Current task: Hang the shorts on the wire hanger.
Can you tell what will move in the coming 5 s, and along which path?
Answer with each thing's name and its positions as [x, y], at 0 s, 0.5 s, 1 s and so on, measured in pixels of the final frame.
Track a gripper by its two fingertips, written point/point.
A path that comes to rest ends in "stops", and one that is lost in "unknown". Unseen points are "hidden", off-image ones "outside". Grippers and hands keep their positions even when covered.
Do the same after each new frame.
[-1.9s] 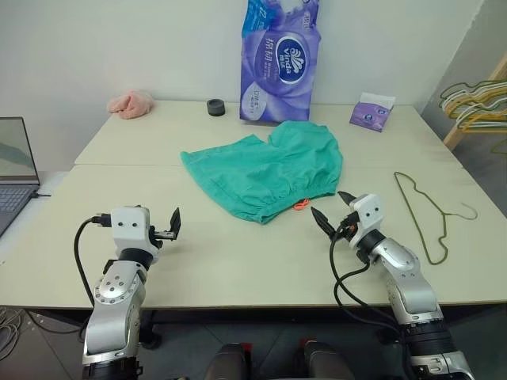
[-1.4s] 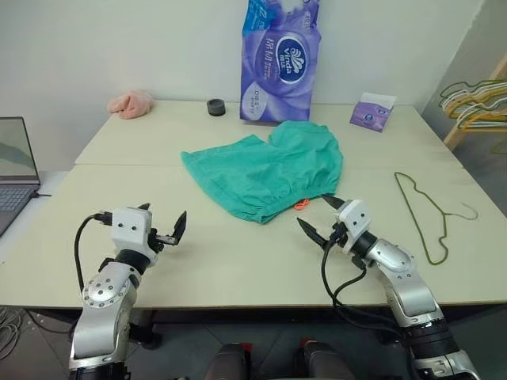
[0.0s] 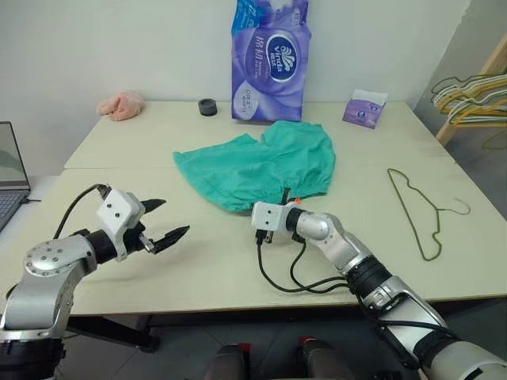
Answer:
green shorts: [263, 168] [257, 171] [258, 179] [261, 187] [266, 197] [269, 199] [271, 197] [273, 196] [265, 152] [255, 99] [246, 46]
olive green wire hanger: [424, 211] [418, 208] [415, 207] [414, 206] [410, 204] [409, 203] [409, 202] [409, 202] [407, 198] [404, 194] [402, 189]
left gripper: [166, 201]/[190, 226] [184, 177]/[204, 206] [170, 164]/[185, 196] [173, 182]/[175, 196] [181, 190]/[181, 200] [193, 192]/[192, 209] [207, 194]/[204, 219] [221, 196]/[216, 230] outside outside outside
right gripper: [250, 212]/[253, 209] [253, 208]/[256, 203] [269, 220]/[272, 214] [277, 229]/[279, 222] [284, 243]/[286, 234] [290, 240]/[293, 231] [296, 233]/[299, 224] [303, 226]/[305, 217] [298, 164]/[302, 155] [293, 93]/[295, 85] [288, 22]/[289, 14]

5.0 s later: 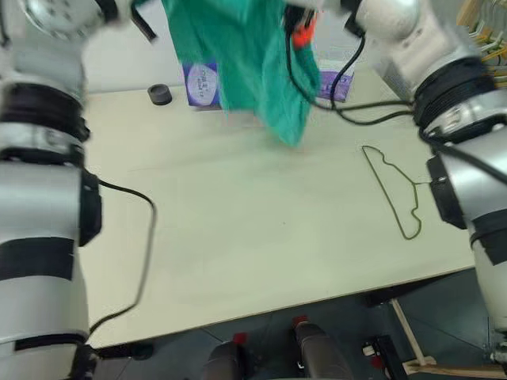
green shorts: [246, 46] [247, 89] [249, 171] [250, 236] [253, 232] [255, 229] [249, 237] [249, 238] [246, 239] [239, 241] [239, 242]
olive green wire hanger: [402, 189] [405, 193] [405, 197] [406, 199] [406, 199] [406, 199] [399, 197] [400, 196] [397, 195] [389, 191] [375, 188]
left gripper: outside outside outside [198, 331]/[198, 334] [197, 295]/[197, 326] [196, 259]/[197, 318] [190, 301]/[169, 358] [215, 220]/[215, 263] [246, 197]/[250, 238] [250, 186]/[254, 226] [231, 169]/[242, 203]
right gripper: [288, 22]/[289, 14] [304, 84]/[305, 78] [313, 183]/[313, 175] [320, 268]/[315, 252] [329, 251]/[332, 229] [339, 235]/[349, 206] [340, 239]/[351, 209] [349, 219]/[367, 195] [392, 203]/[413, 190] [394, 202]/[405, 184] [385, 196]/[388, 192]

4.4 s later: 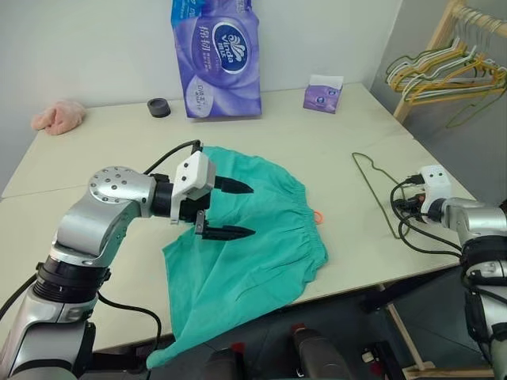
olive green wire hanger: [389, 192] [388, 190] [323, 181] [274, 178] [264, 182] [262, 185] [265, 189] [270, 195] [272, 197] [294, 185] [356, 219]
left gripper: [254, 191]/[256, 232] [233, 168]/[244, 203] [224, 174]/[233, 205] [221, 185]/[226, 214] [226, 207]/[229, 221] [227, 217]/[228, 221] [228, 216]/[229, 220] [230, 215]/[231, 218] [232, 205]/[233, 217] [216, 155]/[226, 174] [219, 221]/[223, 239]
right gripper: [394, 202]/[406, 181] [395, 200]/[399, 196] [342, 177]/[344, 174] [299, 164]/[300, 160] [290, 167]/[290, 162] [288, 186]/[289, 167] [296, 209]/[298, 184] [310, 227]/[313, 206] [306, 228]/[308, 220] [319, 230]/[321, 226] [367, 264]/[369, 261]

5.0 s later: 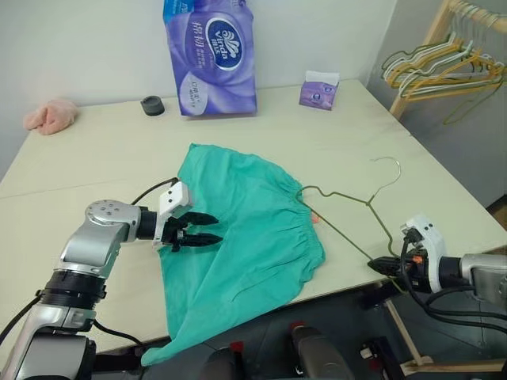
green shorts: [236, 241] [231, 243] [231, 243] [232, 243] [232, 242] [232, 242] [231, 242] [231, 242] [226, 243] [219, 244] [215, 241]
olive green wire hanger: [356, 219] [365, 218] [357, 214] [347, 212] [323, 211] [332, 208] [352, 211] [343, 212] [321, 204] [298, 199] [280, 182]
left gripper: [219, 221]/[223, 239] [216, 245]/[222, 267] [215, 245]/[221, 266] [217, 242]/[222, 262] [212, 225]/[218, 243] [211, 214]/[218, 231] [215, 205]/[223, 221] [214, 204]/[223, 220] [209, 200]/[219, 216] [207, 194]/[217, 210] [189, 159]/[208, 179]
right gripper: [367, 264]/[369, 261] [375, 261]/[377, 259] [366, 256]/[368, 253] [354, 252]/[357, 250] [334, 253]/[337, 250] [342, 249]/[344, 247] [358, 252]/[360, 249] [352, 254]/[354, 251] [332, 243]/[335, 240] [306, 237]/[309, 234] [291, 219]/[293, 216]

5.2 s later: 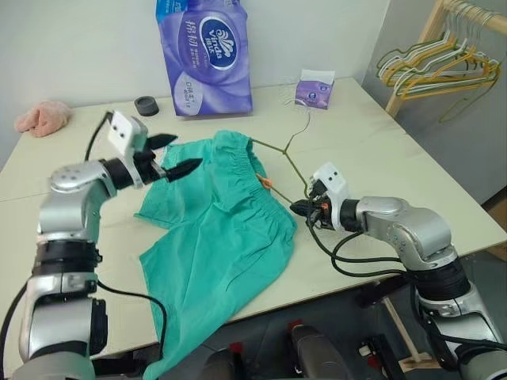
green shorts: [214, 239] [210, 241] [210, 244] [208, 245] [212, 245] [209, 246] [212, 246] [219, 249] [228, 255] [232, 258] [234, 260]
olive green wire hanger: [275, 171] [255, 182] [248, 186] [247, 189] [255, 188] [255, 174] [254, 173] [251, 171] [245, 183] [242, 194] [240, 203]
left gripper: [178, 137]/[203, 160] [200, 148]/[205, 184] [202, 162]/[208, 203] [206, 196]/[211, 202] [212, 200]/[217, 206] [212, 194]/[217, 198] [212, 192]/[217, 196] [210, 194]/[214, 198] [202, 199]/[206, 203] [196, 200]/[200, 205] [191, 199]/[193, 205]
right gripper: [289, 208]/[292, 205] [283, 213]/[285, 210] [280, 213]/[282, 209] [282, 212]/[284, 207] [306, 229]/[307, 207] [294, 233]/[313, 207] [278, 246]/[295, 228] [292, 222]/[297, 217] [306, 218]/[309, 215] [310, 224]/[314, 220] [313, 230]/[317, 224]

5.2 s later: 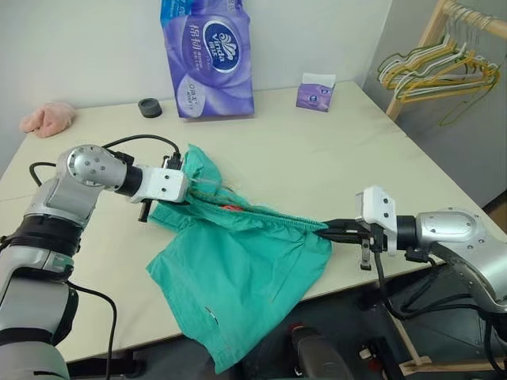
green shorts: [234, 260] [235, 254] [234, 253] [234, 252] [234, 251] [235, 252] [237, 253] [240, 253] [245, 253] [270, 256] [299, 260]
olive green wire hanger: [239, 207] [232, 205] [229, 205] [233, 206] [237, 206] [238, 206] [240, 207] [245, 207] [255, 205] [296, 205] [342, 213]
left gripper: [189, 199]/[191, 204] [183, 201]/[186, 207] [182, 206]/[186, 211] [185, 210]/[189, 215] [188, 213]/[192, 218] [189, 214]/[193, 218] [192, 214]/[195, 219] [197, 215]/[201, 220] [195, 197]/[202, 212] [204, 172]/[214, 201] [228, 176]/[238, 204]
right gripper: [314, 233]/[318, 226] [296, 223]/[301, 216] [290, 234]/[293, 215] [280, 232]/[284, 217] [282, 224]/[286, 216] [287, 231]/[291, 214] [283, 238]/[290, 214] [278, 232]/[286, 219] [286, 228]/[290, 224] [321, 241]/[324, 237] [358, 255]/[361, 252]

